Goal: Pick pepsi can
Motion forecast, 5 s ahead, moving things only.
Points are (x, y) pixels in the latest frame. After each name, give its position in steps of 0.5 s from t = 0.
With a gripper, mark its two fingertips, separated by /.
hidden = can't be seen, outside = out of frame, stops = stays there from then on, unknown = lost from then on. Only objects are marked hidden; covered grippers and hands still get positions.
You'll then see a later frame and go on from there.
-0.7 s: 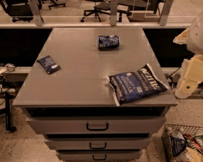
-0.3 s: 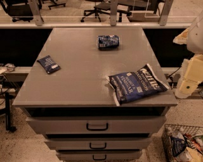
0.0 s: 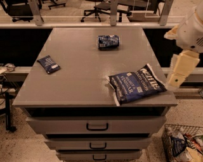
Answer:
blue pepsi can: (108, 42) (108, 42) (108, 42) (108, 42) (108, 42) (108, 42) (108, 42) (108, 42) (108, 41) (107, 40) (106, 37)
robot gripper: (170, 88)/(165, 36) (143, 73)/(143, 29) (130, 66)/(134, 26) (124, 64)/(131, 25) (115, 58)/(127, 22) (110, 54)/(122, 22) (107, 52)/(118, 24) (105, 51)/(115, 26) (106, 49)/(112, 32) (107, 46)/(110, 35) (107, 43)/(109, 32)

